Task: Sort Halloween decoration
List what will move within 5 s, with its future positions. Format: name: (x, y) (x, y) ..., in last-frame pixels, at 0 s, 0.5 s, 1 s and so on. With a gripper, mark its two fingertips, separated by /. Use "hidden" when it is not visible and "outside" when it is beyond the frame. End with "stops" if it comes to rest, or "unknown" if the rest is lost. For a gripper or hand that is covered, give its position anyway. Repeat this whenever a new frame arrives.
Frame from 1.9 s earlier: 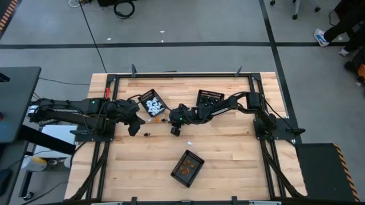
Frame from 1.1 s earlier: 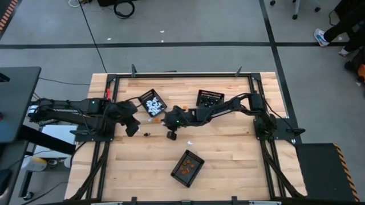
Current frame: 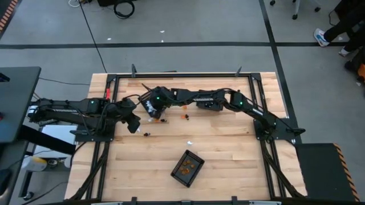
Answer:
robot's left gripper: (140, 119)/(140, 119) (138, 120)/(138, 120) (137, 123)/(138, 124) (146, 128)/(147, 132) (148, 129)/(150, 136) (149, 134)/(150, 137) (151, 137)/(152, 137) (178, 122)/(178, 123) (202, 106)/(203, 107) (210, 100)/(210, 101) (209, 97)/(211, 101)
robot's right gripper: (151, 105)/(152, 103) (151, 109)/(153, 105) (155, 104)/(157, 99) (168, 104)/(168, 99) (186, 105)/(187, 100) (189, 104)/(191, 98) (190, 102)/(191, 96) (196, 93)/(199, 88) (205, 90)/(208, 85) (211, 90)/(214, 85) (212, 90)/(215, 86)

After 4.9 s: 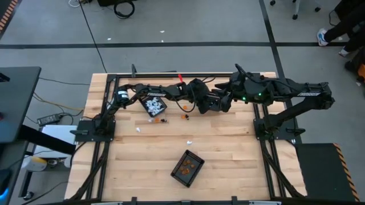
robot's left gripper: (209, 97)/(210, 100) (204, 97)/(205, 101) (182, 100)/(183, 104) (160, 109)/(162, 113) (146, 122)/(148, 125) (139, 127)/(141, 130) (139, 127)/(141, 130) (139, 127)/(140, 130) (138, 126)/(139, 130) (138, 126)/(140, 130) (142, 126)/(143, 130)
robot's right gripper: (212, 90)/(215, 86) (214, 88)/(218, 84) (202, 109)/(203, 103) (180, 113)/(182, 109) (178, 122)/(179, 115) (181, 120)/(181, 113) (182, 121)/(183, 115) (183, 120)/(183, 117) (182, 136)/(181, 133) (182, 159)/(182, 155) (188, 165)/(189, 160)

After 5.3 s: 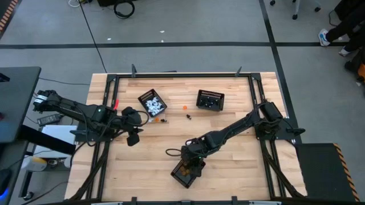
black toy spider: (189, 117) (189, 117) hidden hidden hidden hidden hidden hidden hidden (212, 102) (212, 102)
robot's left gripper: (142, 126)/(143, 130) (149, 124)/(150, 128) (150, 122)/(151, 126) (149, 117)/(151, 120) (149, 114)/(151, 117) (148, 114)/(150, 118) (149, 116)/(150, 120) (149, 114)/(150, 118) stops
robot's right gripper: (189, 169)/(190, 162) (187, 146)/(188, 139) (185, 119)/(188, 111) (186, 117)/(188, 110) (188, 120)/(189, 112) (189, 124)/(189, 119) (189, 118)/(189, 117) (202, 99)/(203, 98) (205, 101)/(208, 98) (189, 100)/(192, 96) (181, 107)/(184, 102)

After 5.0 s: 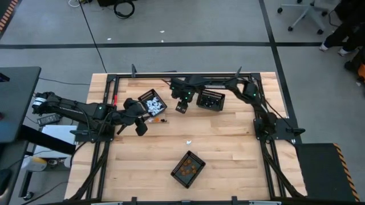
robot's left gripper: (148, 112)/(151, 117) (148, 112)/(150, 117) (147, 113)/(149, 117) (147, 113)/(149, 117) (144, 113)/(147, 118) (145, 114)/(147, 119) (146, 116)/(147, 120) (146, 117)/(147, 121) (145, 125)/(146, 129) (148, 122)/(150, 126) (149, 121)/(150, 126)
robot's right gripper: (181, 107)/(184, 102) (184, 111)/(186, 105) (185, 110)/(187, 107) (184, 108)/(185, 105) (180, 123)/(180, 120) (186, 160)/(186, 155) (192, 169)/(192, 164) (194, 171)/(193, 165) (187, 149)/(187, 143) (187, 142)/(188, 136) (186, 146)/(189, 138)

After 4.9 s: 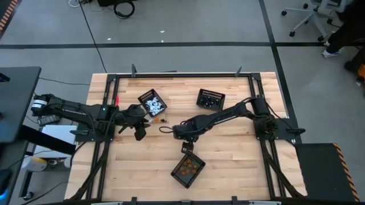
robot's left gripper: (149, 121)/(150, 125) (149, 121)/(150, 126) (148, 122)/(150, 126) (148, 122)/(149, 126) (147, 122)/(148, 126) (144, 127)/(145, 131) (141, 129)/(143, 132) (150, 131)/(152, 137) (154, 131)/(157, 138) (155, 135)/(156, 139) (156, 136)/(157, 139)
robot's right gripper: (186, 147)/(189, 138) (187, 146)/(189, 139) (188, 142)/(190, 137) (190, 141)/(190, 139) (184, 138)/(185, 136) (165, 122)/(166, 120) (164, 119)/(165, 117) (169, 121)/(170, 119) (170, 126)/(170, 123) (172, 125)/(172, 122) (173, 121)/(173, 119)

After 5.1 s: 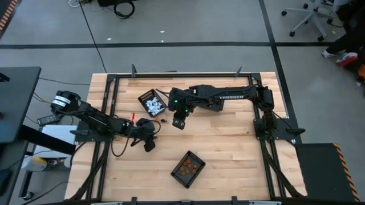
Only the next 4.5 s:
robot's left gripper: (156, 136)/(157, 138) (156, 132)/(157, 134) (158, 113)/(159, 114) (155, 100)/(157, 101) (154, 98)/(158, 101) (147, 113)/(150, 117) (143, 120)/(146, 125) (145, 116)/(149, 123) (149, 117)/(153, 125) (151, 120)/(154, 126)
robot's right gripper: (174, 120)/(174, 118) (176, 112)/(176, 110) (176, 112)/(176, 110) (173, 112)/(174, 109) (173, 107)/(174, 105) (175, 106)/(176, 103) (175, 107)/(175, 104) stops

